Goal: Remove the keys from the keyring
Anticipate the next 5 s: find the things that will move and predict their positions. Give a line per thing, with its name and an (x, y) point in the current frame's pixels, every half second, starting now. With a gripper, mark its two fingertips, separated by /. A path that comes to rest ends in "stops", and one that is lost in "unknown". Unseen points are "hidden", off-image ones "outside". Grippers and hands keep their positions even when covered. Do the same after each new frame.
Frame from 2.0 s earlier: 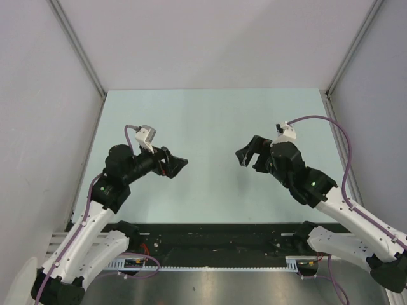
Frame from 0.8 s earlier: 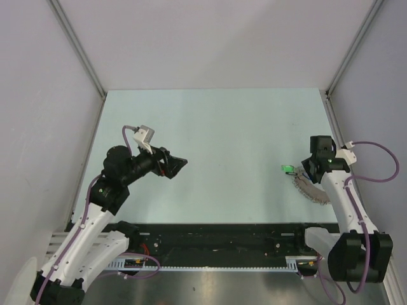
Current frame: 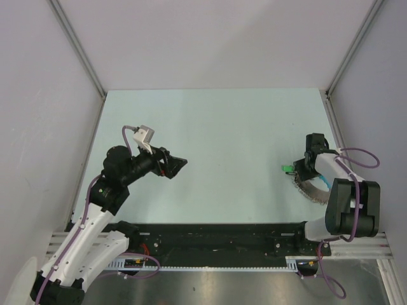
metal keyring plate with blue handle: (314, 187) (312, 186) (289, 183) (231, 178) stops
key with green tag: (289, 169) (289, 168) hidden (209, 180) (204, 187) stops
key with black tag: (291, 173) (290, 173) (262, 173) (213, 192) (212, 196) stops
key with blue tag: hidden hidden (282, 173) (218, 171) (218, 177) (218, 177) (218, 177) (218, 177) (218, 177) (218, 177) hidden
robot's left gripper: (170, 152)/(186, 160) (171, 152)/(187, 160) (169, 152)/(185, 159) (152, 156)/(172, 156) (155, 157)/(175, 158) (161, 158)/(180, 160) (162, 157)/(180, 160) (161, 156)/(179, 159) (159, 156)/(178, 158) (153, 155)/(173, 155) (150, 155)/(170, 155)
robot's right gripper: (297, 171)/(299, 177) (296, 174)/(297, 175) (267, 167)/(267, 167) (212, 189)/(212, 189) (225, 173)/(239, 175) (240, 170)/(254, 174) (237, 170)/(250, 175) (227, 161)/(238, 164) (209, 171)/(218, 171) (206, 176)/(215, 176) (208, 178)/(217, 178)

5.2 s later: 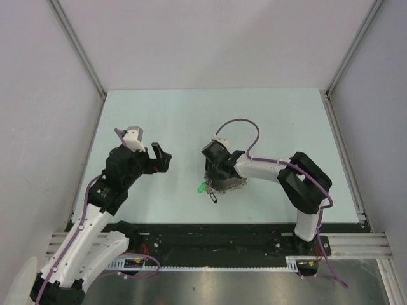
metal keyring plate with blue handle: (228, 177) (226, 178) (222, 184) (218, 187) (216, 186) (217, 185) (218, 178) (211, 162) (203, 146) (206, 148) (211, 154)
key with green tag: (204, 187) (203, 189) (203, 195) (203, 203) (206, 208) (208, 207) (206, 199) (197, 184) (188, 171) hidden (197, 182)
key with black tag: (212, 196) (213, 196) (213, 202) (212, 207) (211, 209) (212, 208) (207, 201) (197, 186) (188, 172) hidden (196, 182)
robot's left gripper: (149, 155)/(170, 155) (154, 158)/(173, 158) (168, 175)/(182, 172) (182, 174)/(193, 171) (199, 180)/(208, 177) (209, 180)/(214, 179) (214, 174)/(214, 174) (204, 154)/(204, 154) (192, 148)/(192, 148) (193, 149)/(193, 149) (197, 153)/(197, 153)
robot's right gripper: (206, 176)/(214, 177) (208, 179)/(208, 179) (205, 182)/(205, 182) (206, 191)/(206, 191) (207, 192)/(207, 192) (207, 192)/(207, 192) (206, 190)/(212, 184) (211, 183)/(219, 176) (206, 183)/(214, 174) (204, 172)/(215, 163) (216, 160)/(225, 152)

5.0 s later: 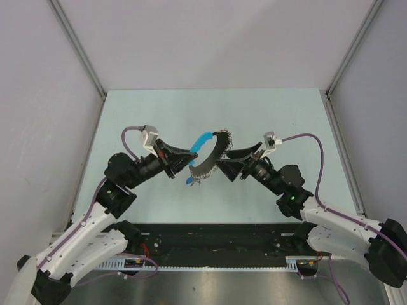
metal keyring plate with blue handle: (211, 154) (216, 154) (219, 152) (219, 151) (218, 150) (218, 148) (214, 141) (211, 138) (210, 139) (208, 142) (207, 147)
key with green tag: (196, 182) (202, 183) (205, 184) (205, 182) (205, 182) (206, 182) (205, 176) (202, 173) (200, 172) hidden (197, 178)
key with black tag: (195, 182) (200, 184) (202, 184) (203, 182) (203, 181) (203, 181) (201, 175) (199, 172) (198, 173) (197, 175) (196, 178)
key with blue tag: (190, 180) (195, 181) (199, 182) (199, 180) (200, 180) (199, 180) (198, 174) (195, 171) (193, 171) (194, 177) (194, 178)
robot's left gripper: (197, 153)/(197, 153) (201, 151)/(201, 151) (198, 151)/(200, 155) (201, 159)/(203, 167) (205, 166)/(205, 167) (205, 163)/(205, 163) (202, 156)/(202, 157) (199, 154)/(200, 155) (199, 155)/(199, 156) (197, 155)/(198, 155) (197, 161)/(198, 162)
robot's right gripper: (215, 160)/(225, 151) (220, 159)/(222, 152) (222, 158)/(222, 158) (223, 156)/(223, 156) (222, 155)/(222, 154) (222, 167)/(225, 157) (206, 189)/(212, 176) (201, 180)/(205, 173) (197, 174)/(202, 167) (202, 174)/(202, 174) (209, 176)/(209, 176)

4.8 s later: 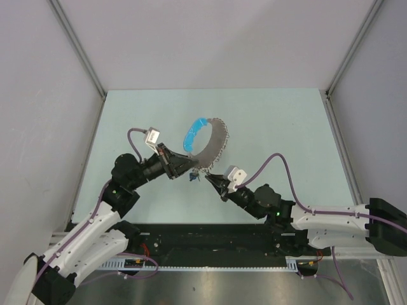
metal keyring plate with blue handle: (207, 144) (207, 149) (207, 162) (216, 196) (211, 187) (208, 179) (213, 198) (213, 212) (216, 205) (211, 207) (215, 204)
key with green tag: (196, 176) (198, 180) (200, 184) (211, 181) (209, 182) (214, 185) (217, 192) (220, 204) (221, 203) (218, 205) hidden
key with black tag: (195, 176) (196, 180) (199, 183) (211, 180) hidden hidden hidden hidden hidden hidden hidden
robot's left gripper: (197, 159)/(197, 160) (197, 165)/(198, 166) (194, 171)/(196, 172) (183, 173)/(189, 175) (194, 168)/(198, 175) (197, 169)/(200, 178) (203, 173)/(203, 187) (217, 187)/(213, 199) (219, 193)/(218, 196) (216, 194)/(216, 194) (213, 193)/(213, 193)
robot's right gripper: (206, 174)/(206, 174) (210, 178)/(210, 178) (211, 178)/(211, 178) (213, 175)/(213, 175) (214, 175)/(214, 175) (217, 180)/(217, 180) (219, 190)/(219, 190) (220, 197)/(220, 197) (220, 197)/(220, 197) (221, 194)/(221, 194) (218, 188)/(218, 188)

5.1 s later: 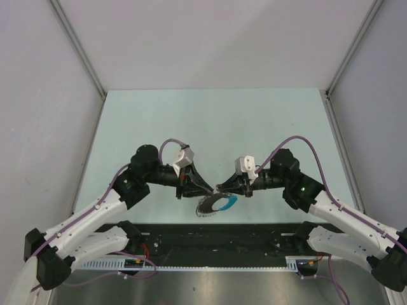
metal keyring plate with blue handle: (216, 204) (216, 201) (220, 197) (213, 191) (215, 187) (215, 188) (213, 188) (212, 188) (209, 188) (210, 183) (212, 182)
key with blue tag: hidden (225, 197) (223, 195) (219, 187) (220, 186) hidden hidden (218, 184) hidden (216, 180) (216, 181)
robot's left gripper: (213, 192)/(213, 193) (213, 183)/(213, 191) (203, 173)/(205, 181) (205, 174)/(209, 186) (207, 170)/(211, 179) (209, 168)/(214, 178) (211, 168)/(214, 174) (210, 168)/(212, 171) stops
robot's right gripper: (218, 188)/(218, 188) (216, 186)/(216, 186) (215, 180)/(215, 180) (213, 174)/(213, 174) (213, 171)/(213, 171) stops

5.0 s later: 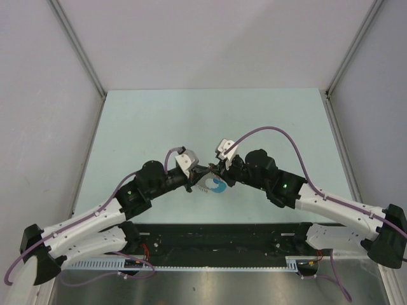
metal keyring plate with blue handle: (212, 182) (211, 187) (211, 187) (214, 188) (213, 188) (208, 186) (212, 188) (211, 191) (213, 196) (215, 201) (213, 204)
robot's left gripper: (210, 169)/(210, 169) (210, 171)/(210, 171) (212, 173)/(212, 173) (213, 175)/(213, 175) (214, 176)/(214, 176) (212, 173)/(212, 173) (212, 172)/(212, 172) (210, 171)/(210, 171) (211, 176)/(211, 176) (214, 186)/(214, 186) (214, 186)/(214, 186)
robot's right gripper: (211, 169)/(211, 169) (212, 173)/(212, 173) (213, 174)/(213, 174) (216, 174)/(216, 174) (218, 175)/(218, 175) (218, 176)/(218, 176) (219, 177)/(219, 177) (215, 181)/(217, 175) (220, 178)/(222, 170) (218, 185)/(218, 179) (216, 189)/(216, 184)

